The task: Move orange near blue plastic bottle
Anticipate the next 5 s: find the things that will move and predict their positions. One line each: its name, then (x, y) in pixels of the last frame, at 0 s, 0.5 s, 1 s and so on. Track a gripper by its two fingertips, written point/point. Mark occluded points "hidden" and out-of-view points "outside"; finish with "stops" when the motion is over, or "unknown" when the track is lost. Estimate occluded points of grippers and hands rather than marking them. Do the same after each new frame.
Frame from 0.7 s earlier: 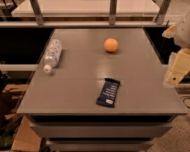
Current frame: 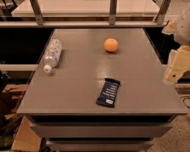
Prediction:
robot gripper with yellow fingers: (167, 83)/(163, 32) (160, 69)/(149, 22) (148, 56)/(131, 13) (140, 53)/(121, 12) (136, 50)/(114, 12) (133, 47)/(108, 13) (131, 46)/(104, 16) (129, 47)/(102, 20) (128, 49)/(100, 26) (125, 52)/(100, 32) (118, 50)/(106, 40)

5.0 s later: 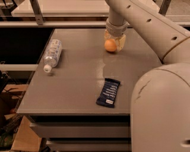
orange: (111, 45) (111, 45) (108, 44) (104, 44) (99, 44) (89, 41) (79, 40) (71, 41) (68, 45) (68, 46) (68, 46)
robot gripper with yellow fingers: (118, 50)/(106, 40) (118, 50)/(106, 39) (116, 49)/(102, 39) (111, 49)/(97, 39) (107, 48)/(92, 40) (97, 45)/(81, 37) (87, 43)/(71, 37) (79, 44)/(62, 38) (76, 48)/(61, 40) (76, 50)/(61, 41) (75, 50)/(61, 41)

